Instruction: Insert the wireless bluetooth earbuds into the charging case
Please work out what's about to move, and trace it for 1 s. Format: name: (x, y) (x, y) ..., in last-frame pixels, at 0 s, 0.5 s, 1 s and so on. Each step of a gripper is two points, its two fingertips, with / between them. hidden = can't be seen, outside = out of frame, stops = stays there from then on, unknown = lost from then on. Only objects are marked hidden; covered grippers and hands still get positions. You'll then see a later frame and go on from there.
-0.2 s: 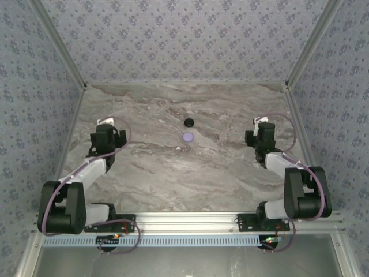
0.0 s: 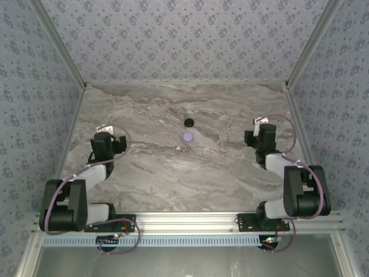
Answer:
robot's left gripper: (101, 139)/(120, 137) (106, 134)/(125, 133) (108, 133)/(127, 132)

